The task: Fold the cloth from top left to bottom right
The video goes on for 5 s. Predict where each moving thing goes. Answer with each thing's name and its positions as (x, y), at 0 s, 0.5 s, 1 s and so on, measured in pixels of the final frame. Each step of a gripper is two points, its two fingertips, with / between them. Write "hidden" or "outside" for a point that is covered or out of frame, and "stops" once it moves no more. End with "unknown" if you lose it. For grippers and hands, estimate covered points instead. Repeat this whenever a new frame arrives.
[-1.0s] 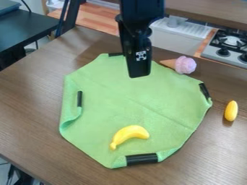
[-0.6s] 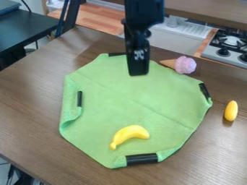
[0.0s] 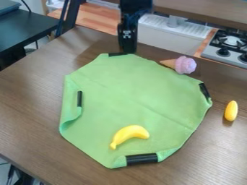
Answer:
green cloth: (130, 108) (130, 108) (130, 108) (130, 108) (130, 108) (130, 108) (130, 108) (130, 107) (130, 103) (129, 100) (127, 98)
yellow toy banana: (129, 134) (129, 134) (129, 134) (129, 134) (129, 134) (129, 134) (129, 134) (129, 133) (127, 128) (125, 125) (125, 126)
black robot gripper: (129, 52)/(126, 44) (123, 40)/(119, 31) (117, 38)/(114, 29) (112, 39)/(110, 29) (110, 42)/(110, 32) (112, 49)/(112, 38) (113, 55)/(113, 45) (118, 63)/(118, 54) (120, 59)/(120, 56) (118, 57)/(119, 54) (112, 50)/(112, 47)

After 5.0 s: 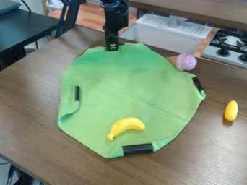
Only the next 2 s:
green cloth: (127, 98) (126, 104) (125, 110) (132, 113) (137, 115)
pink toy ice cream cone: (181, 61) (181, 61) (186, 65) stops
black robot gripper: (112, 50)/(112, 47) (131, 70)/(132, 66) (138, 85)/(139, 81) (147, 105)/(146, 101) (152, 118)/(150, 112)

